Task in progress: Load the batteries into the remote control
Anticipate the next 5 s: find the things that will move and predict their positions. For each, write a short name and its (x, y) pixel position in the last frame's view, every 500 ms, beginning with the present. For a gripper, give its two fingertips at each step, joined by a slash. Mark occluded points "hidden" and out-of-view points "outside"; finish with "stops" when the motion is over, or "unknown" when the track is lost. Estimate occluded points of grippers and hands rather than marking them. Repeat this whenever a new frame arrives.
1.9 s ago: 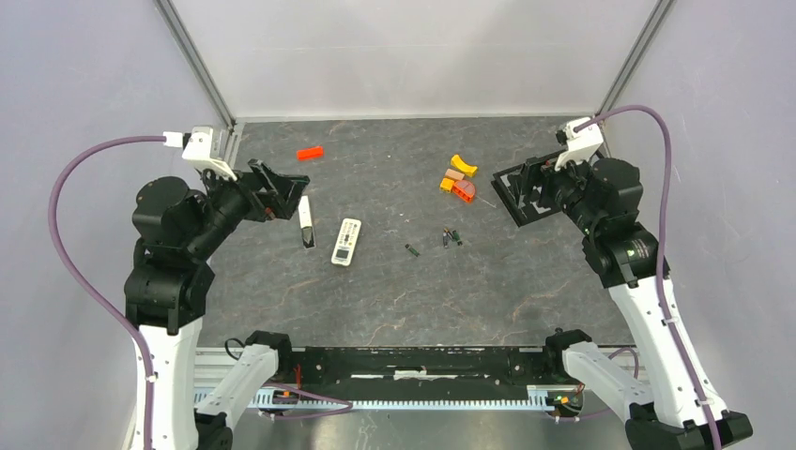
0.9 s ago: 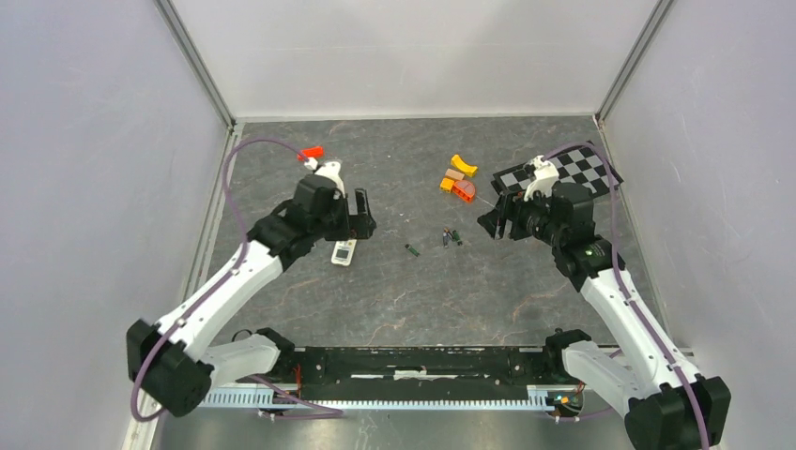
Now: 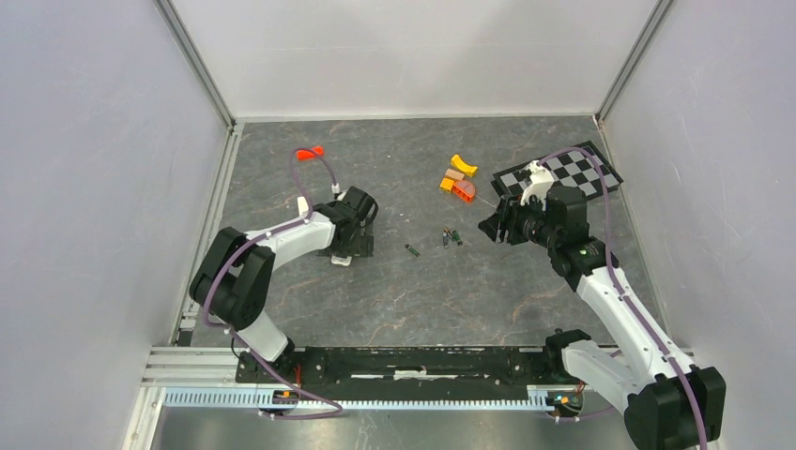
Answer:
white remote control: (346, 241) (373, 236) (400, 231) (429, 231) (430, 229) (432, 223) (429, 235) (425, 243) (421, 249) (428, 275) (434, 298)
beige battery cover: hidden hidden hidden hidden hidden hidden (437, 228) (434, 238) (431, 244) (439, 273) (445, 298)
robot's left gripper: (330, 253)/(362, 253) (339, 253)/(358, 252) (393, 246)/(407, 245) (424, 248)/(429, 247) (428, 247)/(431, 245) (423, 234)/(431, 234) (414, 235)/(434, 247) (416, 246)/(428, 252) (415, 251)/(420, 253) (425, 287)/(430, 288) (423, 302)/(428, 302)
robot's right gripper: (480, 224)/(495, 221) (479, 226)/(493, 224) (451, 240)/(471, 235) (434, 224)/(445, 219) (430, 217)/(433, 217) (435, 204)/(437, 210) (434, 223)/(439, 236) (434, 227)/(438, 240) (433, 230)/(448, 245) (451, 255)/(463, 254) (453, 291)/(461, 290)

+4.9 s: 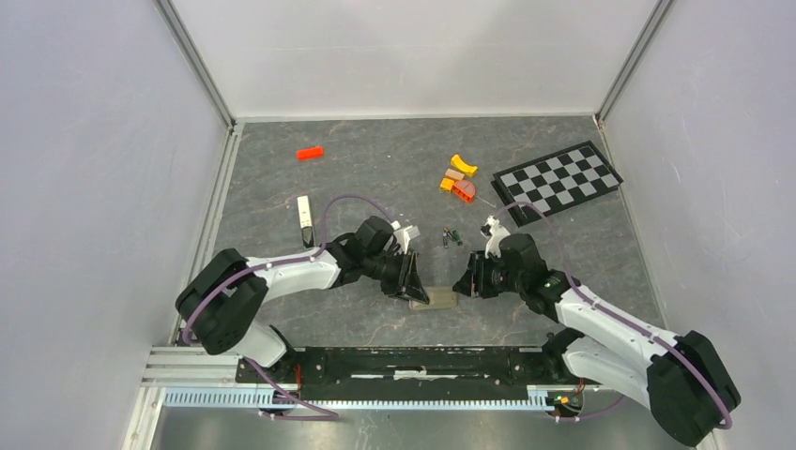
white remote control: (434, 298) (434, 298) (434, 298) (434, 298) (434, 298) (434, 298) (434, 298) (434, 298) (434, 298) (433, 295) (425, 280)
beige battery cover: (445, 298) (445, 298) (445, 298) (445, 298) (445, 298) (445, 298) (445, 298) (445, 298) (445, 298) (445, 293) (442, 278)
robot's left gripper: (423, 302)/(428, 302) (423, 303)/(428, 303) (422, 303)/(427, 303) (423, 301)/(428, 301) (423, 302)/(428, 302) (423, 302)/(428, 302) (424, 302)/(428, 301) (423, 302)/(428, 301) (424, 303)/(428, 303) (423, 300)/(427, 300) (413, 279)/(419, 279)
robot's right gripper: (453, 288)/(461, 287) (452, 296)/(455, 296) (454, 297)/(454, 297) (451, 292)/(454, 292) (452, 296)/(456, 296) (453, 295)/(455, 294) (452, 296)/(456, 296) (450, 296)/(453, 296) (449, 295)/(452, 296) (452, 292)/(454, 292) (451, 268)/(455, 268)

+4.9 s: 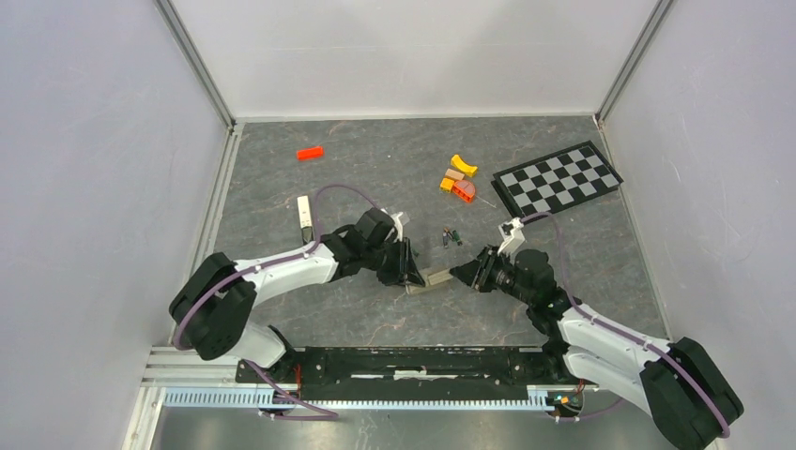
white remote control: (429, 282) (399, 267) (417, 264) (424, 267) (422, 266) (423, 250) (425, 231) (428, 212) (413, 217) (386, 225) (370, 230)
robot's left gripper: (416, 284)/(421, 284) (388, 268)/(394, 269) (403, 267)/(407, 272) (412, 268)/(413, 275) (409, 266)/(410, 276) (405, 206)/(422, 234) (425, 198)/(434, 210) (423, 193)/(429, 202) (426, 199)/(429, 201) (382, 206)/(388, 208) (363, 211)/(370, 213)
robot's right gripper: (450, 270)/(454, 270) (449, 270)/(464, 270) (431, 270)/(442, 242) (429, 294)/(427, 277) (423, 283)/(422, 276) (418, 259)/(418, 253) (417, 236)/(417, 232) (417, 236)/(416, 231) (417, 247)/(417, 227) (433, 228)/(451, 220) (423, 244)/(439, 237)

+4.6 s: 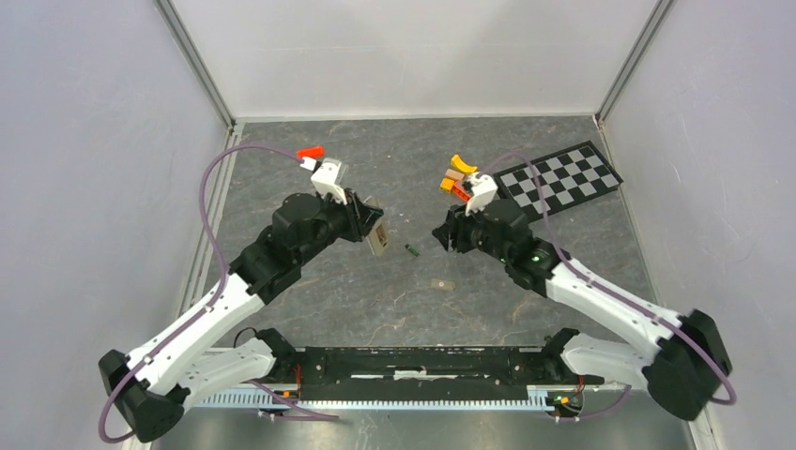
white remote control: (376, 227) (368, 231) (360, 235) (355, 238) (359, 244) (371, 254) (387, 259) (397, 253) (405, 250) stops
robot's left gripper: (374, 207)/(381, 209) (361, 213)/(368, 215) (355, 217)/(362, 218) (354, 218)/(361, 219) (357, 223)/(364, 225) (364, 228)/(370, 229) (390, 238)/(395, 237) (402, 228)/(406, 228) stops
robot's right gripper: (434, 231)/(447, 226) (411, 246)/(428, 236) (403, 244)/(413, 236) (408, 249)/(416, 244) (413, 245)/(416, 243) (426, 247)/(426, 247) (424, 231)/(424, 231) (418, 234)/(418, 234) (411, 236)/(411, 236) (410, 240)/(410, 240) (410, 243)/(412, 240)

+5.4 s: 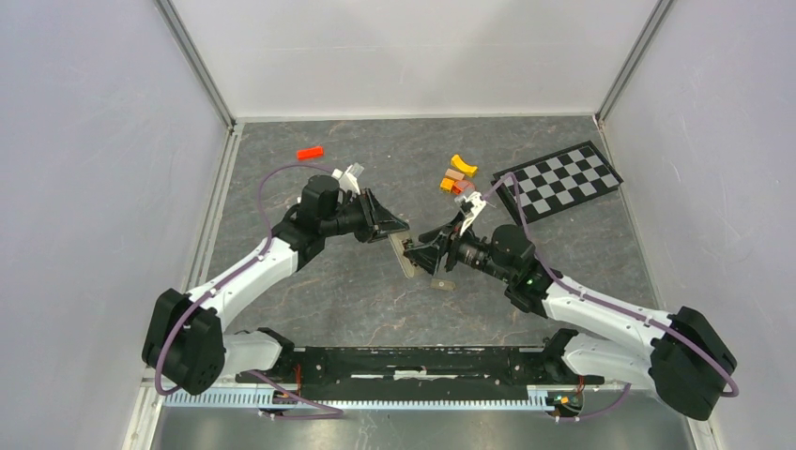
white remote control: (404, 251) (400, 247) (403, 231) (404, 226) (406, 223) (407, 224) (407, 224) (406, 226) (395, 238) (387, 249) (388, 249)
green and black battery: (408, 251) (405, 249) (408, 231) (409, 227) (411, 225) (412, 226) hidden hidden (393, 246) (391, 254) (392, 258)
robot's left gripper: (404, 229)/(407, 226) (400, 224)/(403, 222) (399, 209)/(402, 207) (399, 202)/(402, 199) (401, 202)/(403, 199) (403, 202)/(405, 200) (404, 203)/(406, 201) (405, 203)/(406, 200) (394, 213)/(397, 212) (385, 226)/(388, 227) (390, 230)/(393, 233)
robot's right gripper: (404, 251)/(417, 238) (409, 245)/(424, 244) (416, 238)/(425, 252) (410, 230)/(417, 248) (404, 214)/(406, 231) (400, 210)/(399, 226) (403, 216)/(401, 227) (405, 216)/(403, 229) (423, 235)/(426, 245) (451, 235)/(474, 235) (469, 235)/(488, 233)

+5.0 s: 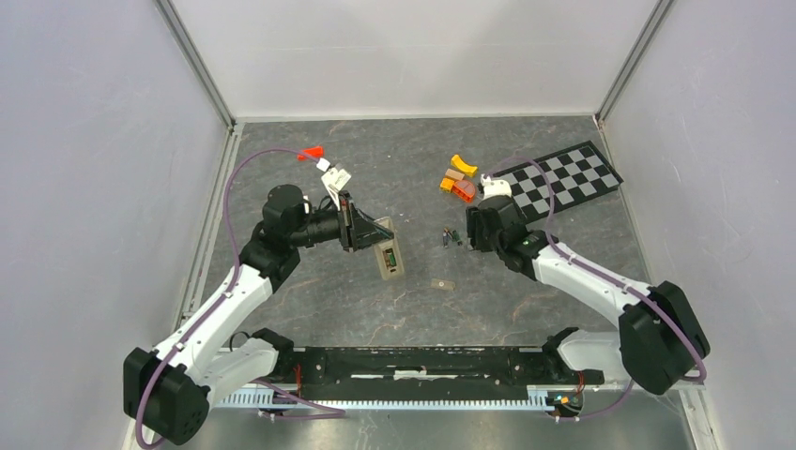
white remote control: (388, 249) (388, 249) (387, 247) (385, 246) (386, 244) (391, 244) (392, 241) (400, 233) (402, 232) (400, 234) (393, 243)
green and black battery: (392, 259) (392, 260) (390, 256) (389, 253) (390, 249) (395, 246) (397, 244) (405, 235) (407, 235) (405, 235) (399, 243)
green and black battery: (456, 236) (456, 236) hidden hidden hidden (452, 226) (431, 237) (415, 241) (409, 238) (403, 236) (397, 244)
robot's left gripper: (390, 230)/(393, 233) (391, 230)/(393, 234) (390, 229)/(392, 232) (388, 230)/(391, 233) (379, 222)/(384, 224) (387, 221)/(391, 221) (388, 220)/(392, 220) (397, 211)/(400, 210) (399, 211)/(402, 210) (400, 210)/(402, 209) (395, 219)/(398, 216)
robot's right gripper: (469, 235)/(488, 233) (463, 243)/(474, 240) (460, 242)/(469, 239) (459, 236)/(463, 235) (465, 238)/(465, 237) (455, 227)/(455, 227) (433, 237)/(433, 236) (416, 241)/(416, 240) (411, 236)/(412, 235) stops

